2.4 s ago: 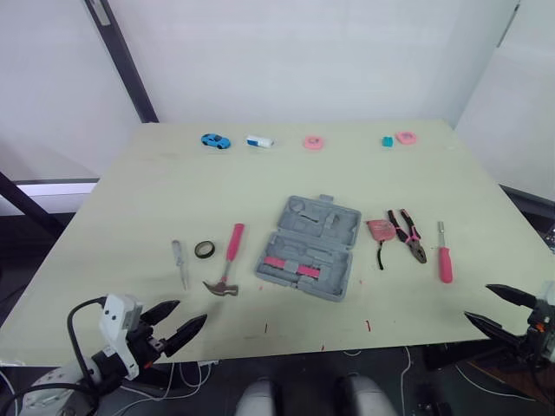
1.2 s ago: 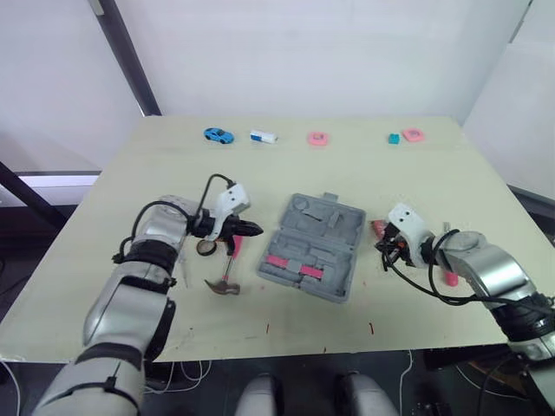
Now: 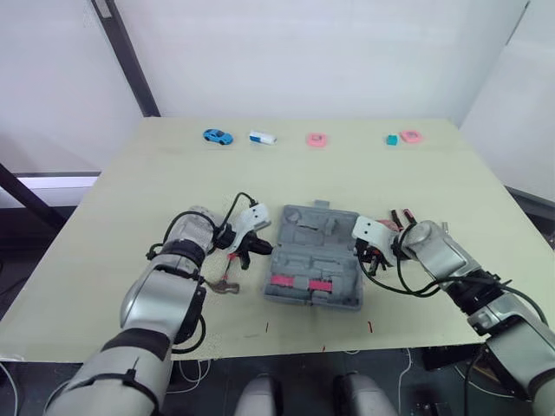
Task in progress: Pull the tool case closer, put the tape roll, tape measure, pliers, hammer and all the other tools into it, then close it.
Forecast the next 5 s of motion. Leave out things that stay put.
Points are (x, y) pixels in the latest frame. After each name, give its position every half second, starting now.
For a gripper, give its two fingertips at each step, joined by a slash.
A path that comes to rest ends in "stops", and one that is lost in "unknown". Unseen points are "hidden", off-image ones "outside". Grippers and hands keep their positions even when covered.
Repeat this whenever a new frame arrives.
grey tool case: (316, 257) (320, 273) (320, 284) (318, 286) (317, 288) (315, 289) (316, 297) (317, 304) (318, 308) stops
left gripper: (273, 250)/(245, 269) (280, 266)/(245, 292) (278, 277)/(242, 309) (277, 279)/(240, 311) (275, 280)/(238, 313) (273, 282)/(237, 315) (273, 289)/(235, 325) (273, 297)/(233, 334) (272, 302)/(231, 339) (271, 303)/(231, 341) (245, 304)/(220, 337)
right gripper: (357, 253)/(371, 276) (357, 264)/(381, 283) (356, 273)/(381, 294) (355, 275)/(380, 296) (354, 277)/(380, 298) (353, 279)/(379, 300) (355, 286)/(382, 308) (357, 292)/(385, 316) (359, 296)/(387, 320) (360, 297)/(388, 323) (393, 295)/(408, 322)

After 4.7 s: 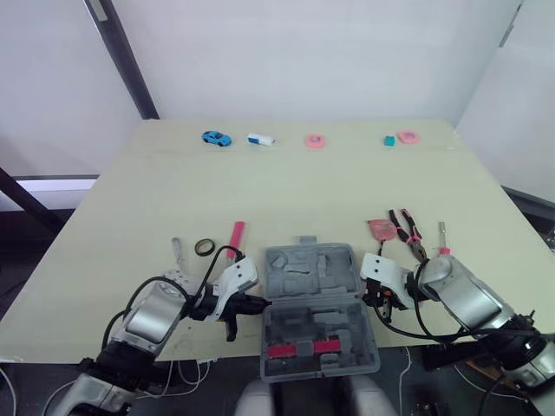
black tape roll: (205, 247) (208, 247) (211, 246) (212, 246) (210, 245) (212, 244) (212, 244) (213, 246) (237, 247) (266, 248) (289, 249)
pink tape measure: (382, 230) (385, 230) (387, 231) (388, 231) (388, 231) (391, 233) stops
left gripper: (271, 303)/(231, 341) (227, 305)/(213, 334) (182, 307)/(195, 328) (191, 281)/(212, 302) (204, 242)/(225, 270) (184, 245)/(202, 253) (190, 251)/(210, 262) (208, 254)/(193, 264) (238, 252)/(220, 262) (270, 250)/(260, 260) (296, 246)/(293, 256)
right gripper: (361, 297)/(388, 323) (414, 294)/(421, 321) (468, 291)/(455, 319) (469, 273)/(447, 299) (392, 209)/(382, 250) (371, 215)/(364, 258) (377, 219)/(370, 261) (380, 226)/(374, 271) (392, 236)/(382, 280) (405, 246)/(392, 290) (416, 254)/(400, 297)

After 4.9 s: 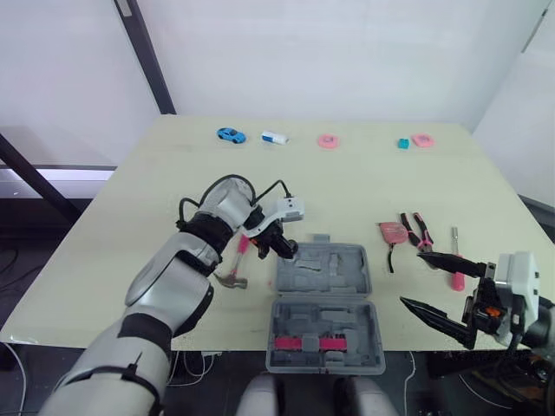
left gripper: (296, 248)/(292, 257) (296, 241)/(295, 252) (296, 234)/(297, 247) (297, 231)/(300, 246) (300, 234)/(303, 252) (300, 240)/(301, 255) (299, 245)/(299, 259) (284, 255)/(286, 268) (245, 271)/(256, 286) (206, 288)/(226, 303) (182, 298)/(207, 314)
right gripper: (416, 254)/(400, 297) (417, 254)/(399, 297) (418, 255)/(399, 297) (417, 253)/(397, 295) (413, 251)/(393, 291) (412, 251)/(393, 292) (411, 251)/(392, 292) (419, 257)/(399, 295) (441, 271)/(419, 304) (464, 285)/(440, 312) (485, 294)/(459, 316)

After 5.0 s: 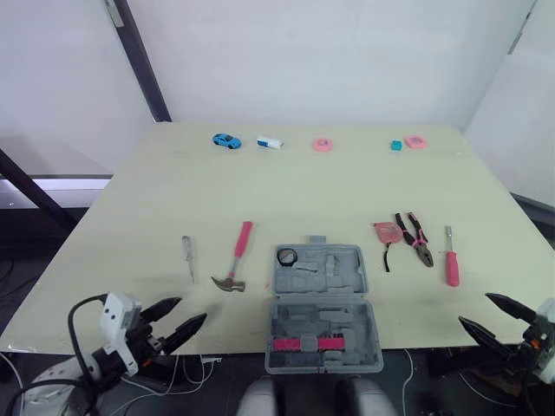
pink tape measure: (388, 232) (387, 231) (386, 231) (383, 232) (381, 232) (381, 232) (381, 232) (382, 231) (388, 266) (395, 300) (397, 306)
left gripper: (182, 298)/(207, 314) (239, 255)/(258, 281) (271, 241)/(285, 278) (271, 247)/(286, 284) (271, 252)/(287, 289) (273, 250)/(289, 287) (274, 248)/(291, 284) (276, 245)/(292, 281) (277, 252)/(291, 290) (279, 259)/(290, 300) (269, 265)/(277, 308)
right gripper: (485, 294)/(459, 316) (422, 244)/(393, 258) (392, 237)/(371, 249) (395, 260)/(382, 266) (398, 283)/(392, 284) (393, 275)/(387, 277) (388, 267)/(382, 269) (382, 259)/(377, 262) (392, 290)/(386, 292) (401, 321)/(395, 322) (406, 323)/(393, 333)

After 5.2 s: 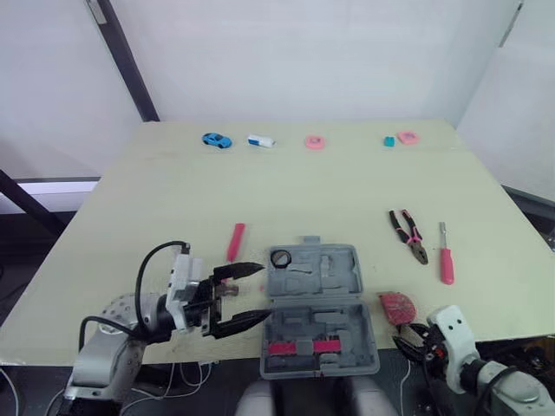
pink tape measure: (398, 309) (399, 309) (401, 310) (399, 308) (387, 293) (349, 251) (347, 263) (341, 258) stops
left gripper: (265, 267)/(272, 311) (252, 272)/(257, 316) (239, 277)/(242, 321) (236, 279)/(237, 324) (237, 278)/(241, 321) (237, 269)/(246, 307) (238, 264)/(248, 301) (241, 263)/(253, 300) (244, 262)/(255, 298) stops
right gripper: (408, 324)/(392, 337) (400, 310)/(396, 334) (391, 296)/(399, 331) (387, 289)/(398, 327) (380, 278)/(385, 311) (353, 240)/(349, 267) (349, 251)/(345, 277) (341, 243)/(338, 270) (332, 232)/(330, 260) (327, 230)/(322, 254) (330, 238)/(325, 256)

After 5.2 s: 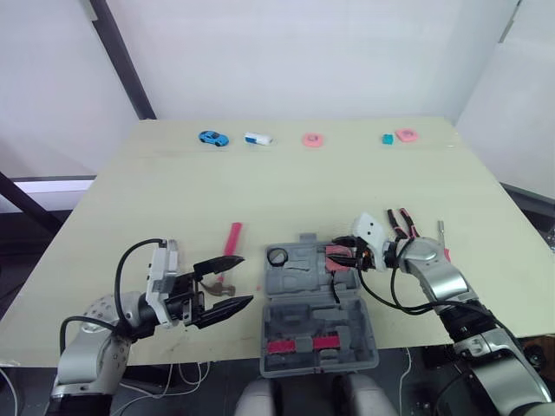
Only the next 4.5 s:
left gripper: (245, 258)/(254, 296) (245, 258)/(254, 296) (244, 259)/(253, 296) (244, 261)/(253, 296) (223, 272)/(241, 296) (183, 297)/(208, 311) (186, 287)/(210, 305) (211, 273)/(230, 298) (237, 258)/(250, 292) (252, 250)/(262, 289)
right gripper: (331, 241)/(327, 257) (331, 244)/(327, 258) (333, 247)/(329, 261) (335, 251)/(328, 263) (381, 247)/(366, 257) (472, 295)/(442, 309) (474, 278)/(444, 293) (453, 264)/(428, 276) (431, 250)/(413, 260) (419, 242)/(403, 250)

